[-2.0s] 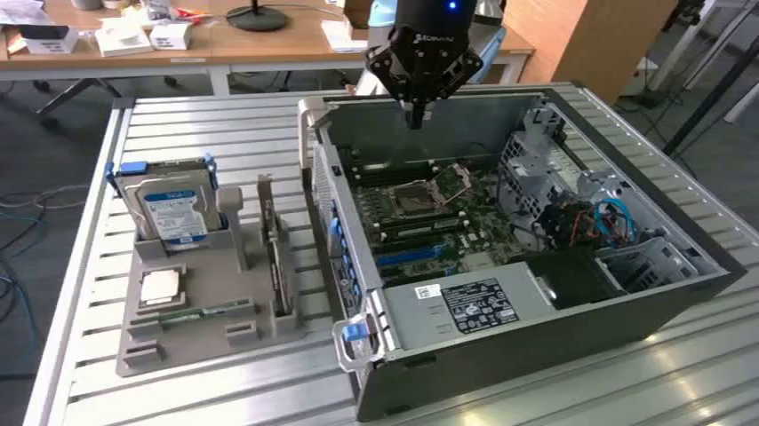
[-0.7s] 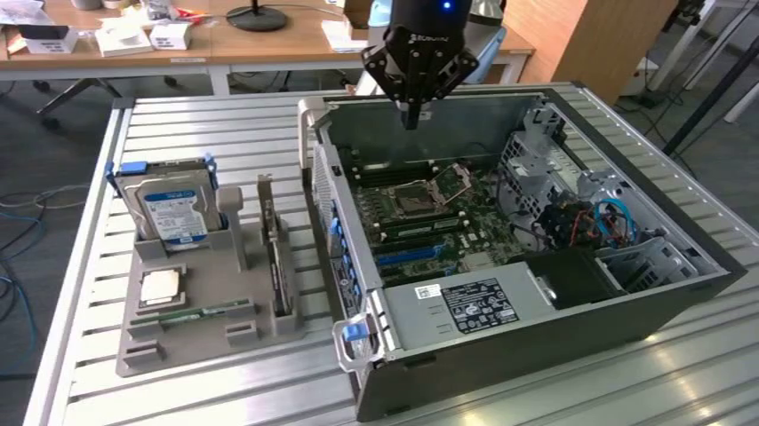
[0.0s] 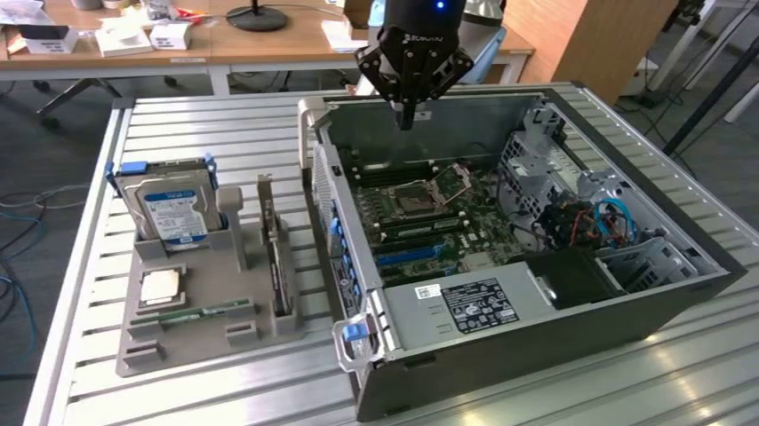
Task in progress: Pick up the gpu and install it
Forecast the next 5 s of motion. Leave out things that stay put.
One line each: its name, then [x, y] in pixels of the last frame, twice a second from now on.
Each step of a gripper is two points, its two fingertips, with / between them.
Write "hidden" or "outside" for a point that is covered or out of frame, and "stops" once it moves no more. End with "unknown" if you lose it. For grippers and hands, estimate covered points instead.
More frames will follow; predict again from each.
gripper: [401, 125]/[400, 125] [397, 125]/[397, 125] [391, 126]/[391, 126] [386, 126]/[386, 126] [381, 127]/[380, 127] [374, 127]/[374, 127] [365, 128]/[365, 128] [354, 129]/[354, 129] [343, 130]/[343, 130] [332, 131]/[332, 131] [320, 132]/[320, 132]

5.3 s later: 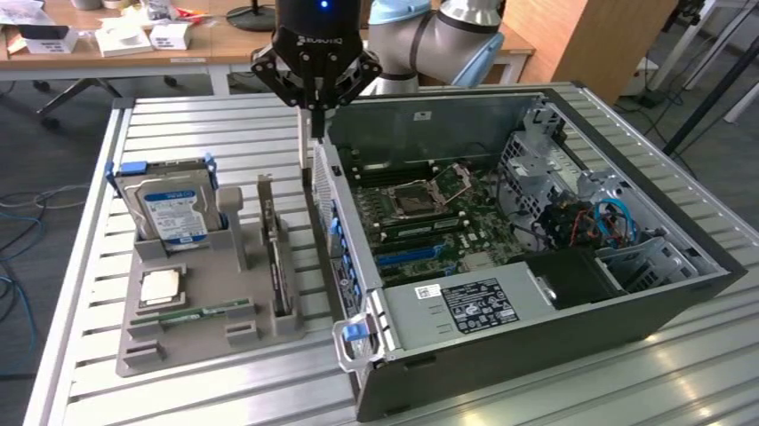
gripper: [314, 132]/[313, 132] [302, 133]/[302, 133] [291, 134]/[291, 134] [280, 135]/[280, 135] [269, 136]/[269, 136] [268, 136]/[268, 136] [268, 137]/[268, 137] [267, 138]/[267, 138] [265, 142]/[264, 142] [264, 151]/[264, 151] [265, 160]/[265, 160]

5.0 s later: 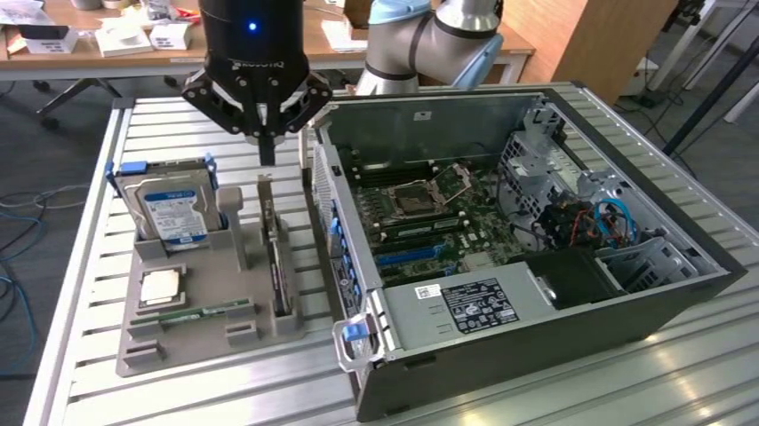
gripper: [265, 160]/[265, 160] [265, 164]/[265, 164] [266, 168]/[266, 168] [265, 173]/[265, 173] [264, 177]/[264, 177] [264, 177]/[264, 177] [264, 177]/[264, 177] [264, 177]/[264, 177] [272, 177]/[256, 178] [283, 175]/[244, 177] [286, 175]/[241, 177]

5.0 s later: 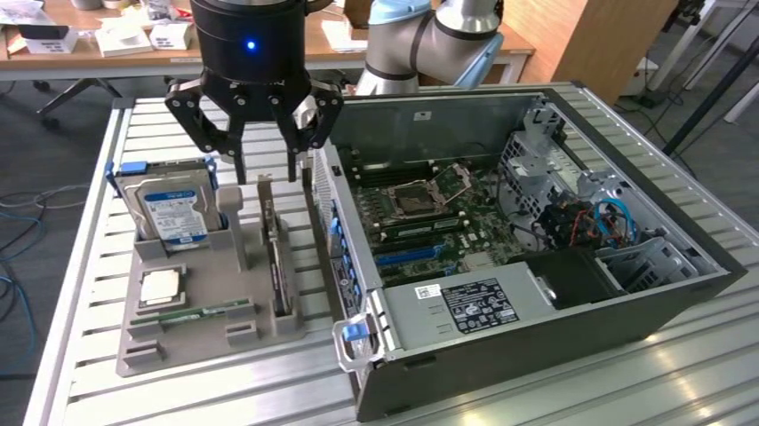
gripper: [286, 175]/[241, 177] [286, 175]/[241, 177] [286, 175]/[241, 177] [286, 176]/[241, 178] [287, 181]/[242, 184] [287, 188]/[243, 190] [287, 194]/[244, 196] [287, 198]/[244, 200] [287, 203]/[245, 205] [287, 206]/[245, 209] [287, 211]/[246, 214]

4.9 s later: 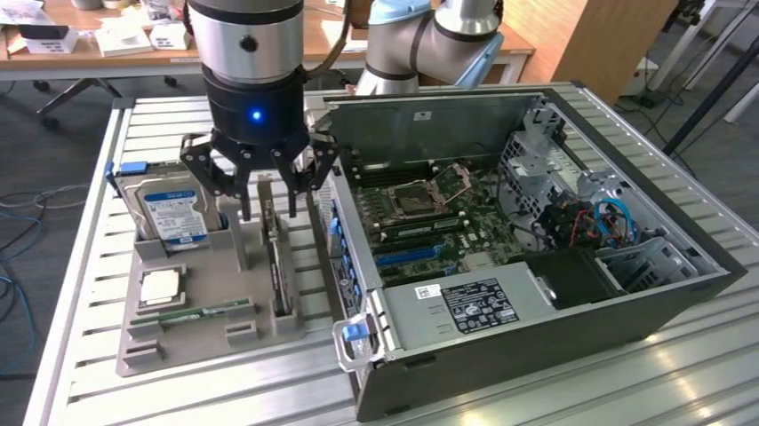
gripper: [287, 210]/[246, 213] [288, 215]/[247, 218] [288, 219]/[248, 221] [288, 222]/[248, 225] [288, 225]/[249, 228] [288, 226]/[249, 230] [288, 227]/[249, 231] [289, 231]/[250, 234] [289, 235]/[251, 239] [289, 240]/[251, 244] [290, 244]/[252, 248]

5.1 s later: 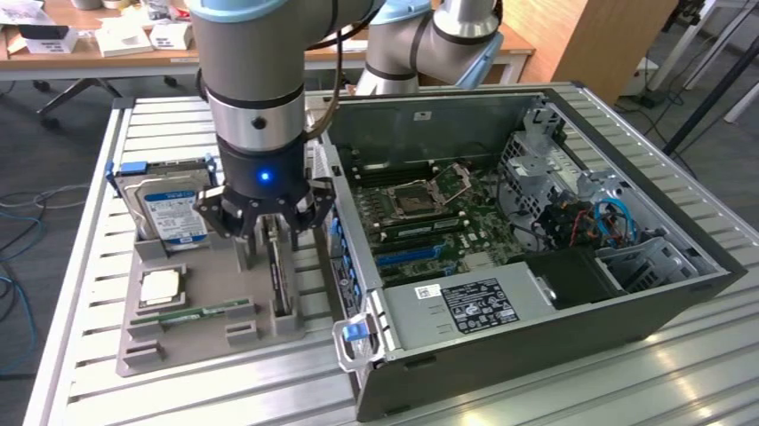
gripper: [290, 245]/[253, 249] [290, 249]/[253, 253] [290, 252]/[254, 256] [291, 255]/[254, 259] [291, 258]/[255, 262] stops

